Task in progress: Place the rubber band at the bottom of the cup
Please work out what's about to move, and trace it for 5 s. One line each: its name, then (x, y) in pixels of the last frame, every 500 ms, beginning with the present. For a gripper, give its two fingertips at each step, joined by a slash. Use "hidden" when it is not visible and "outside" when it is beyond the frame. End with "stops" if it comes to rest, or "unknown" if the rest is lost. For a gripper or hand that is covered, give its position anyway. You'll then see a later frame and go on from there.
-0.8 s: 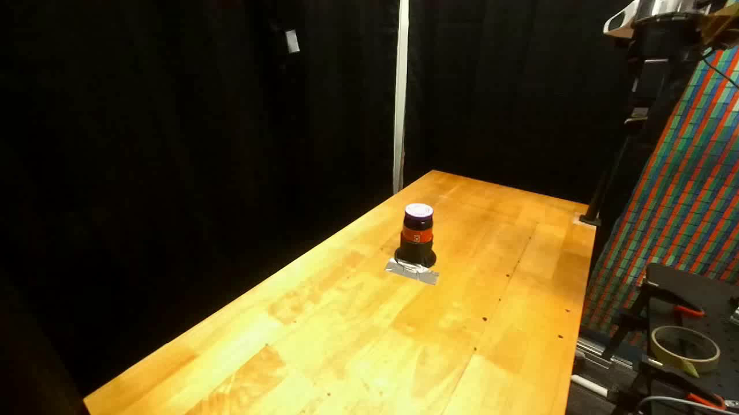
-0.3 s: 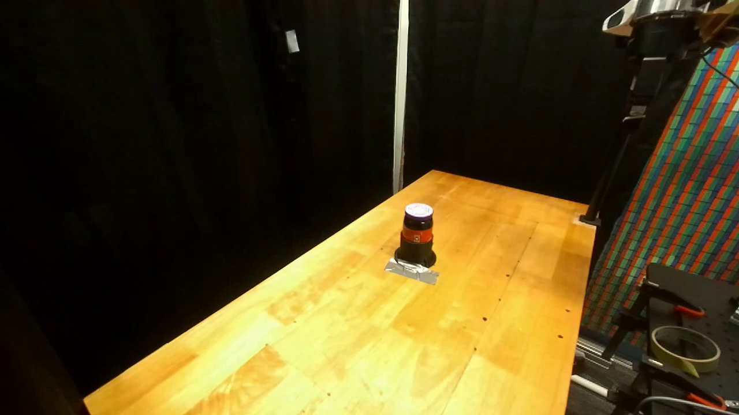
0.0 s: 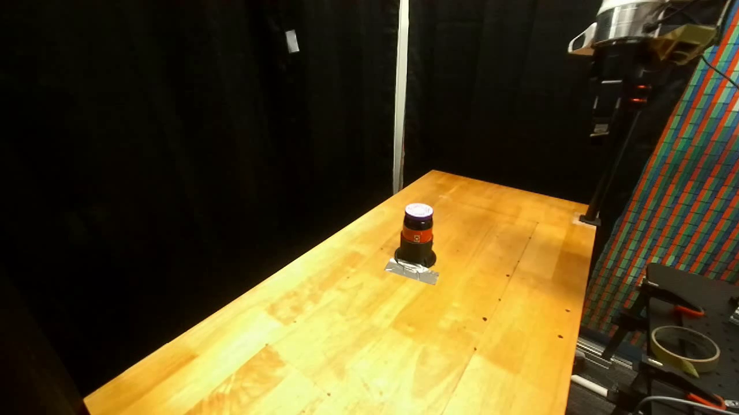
thin rubber band: (599, 134) (508, 156) (443, 179) (410, 197) (411, 211) (420, 216) (430, 218) stops
gripper: (598, 145)/(598, 147) (512, 165)/(503, 170) (446, 183)/(435, 189) (417, 201)/(406, 208) (419, 212)/(408, 223) (429, 215)/(420, 228) (454, 216)/(448, 231) (447, 218)/(443, 231) (445, 223)/(444, 227) (459, 215)/(458, 219) (461, 221)/(460, 225)

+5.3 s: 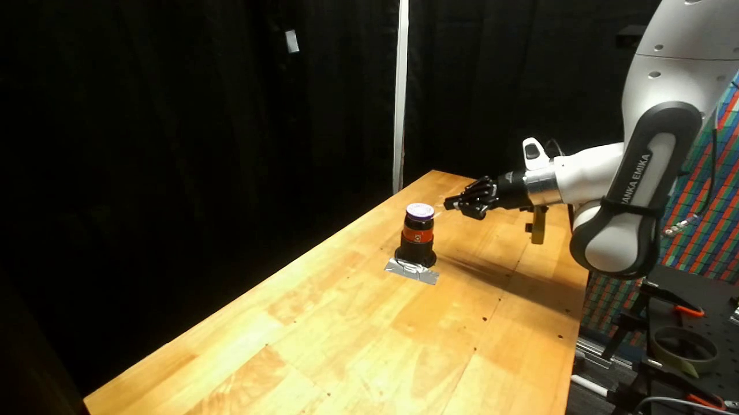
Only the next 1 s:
gripper: (446, 204)/(444, 207) (434, 181)/(432, 184) (461, 190)/(454, 206)

